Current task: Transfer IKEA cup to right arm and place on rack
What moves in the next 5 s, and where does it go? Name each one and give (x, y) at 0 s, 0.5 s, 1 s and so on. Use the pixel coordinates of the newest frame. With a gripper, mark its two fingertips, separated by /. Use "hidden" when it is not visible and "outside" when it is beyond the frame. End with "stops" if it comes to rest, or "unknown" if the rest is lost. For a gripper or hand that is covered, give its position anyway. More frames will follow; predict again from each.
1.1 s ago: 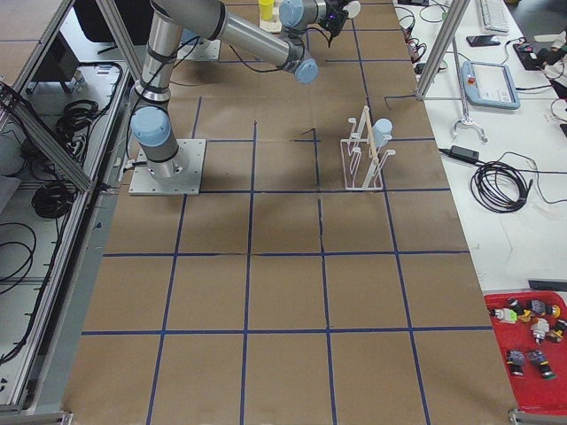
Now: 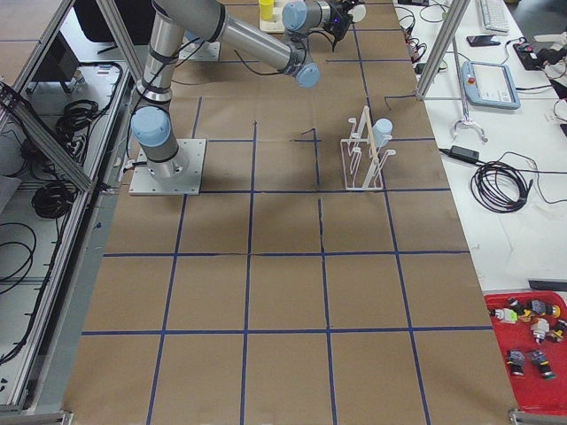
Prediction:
white cup: (356, 13) (378, 28) (387, 44) (394, 66) (399, 93) (404, 121) (402, 139) (396, 148) (390, 157) stops
robot's left gripper: outside outside outside/(350, 9) outside/(322, 8) outside stops
robot's right gripper: (364, 5)/(356, 21) (388, 19)/(379, 36) (394, 32)/(392, 54) (400, 60)/(403, 80) (408, 93)/(413, 111) (410, 116)/(417, 133) (408, 129)/(414, 145) (403, 135)/(409, 151) (396, 137)/(402, 156) (398, 130)/(405, 153) (394, 107)/(400, 130)

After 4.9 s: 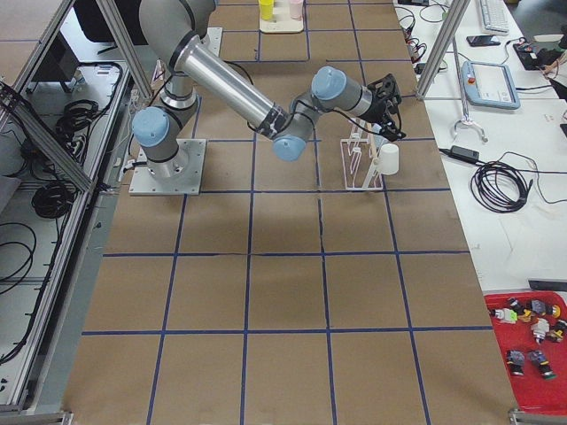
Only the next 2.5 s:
robot's right gripper: (398, 114)/(405, 137) (361, 89)/(363, 112) (320, 73)/(323, 93) (300, 63)/(303, 80) (294, 57)/(296, 73) (293, 57)/(296, 73)

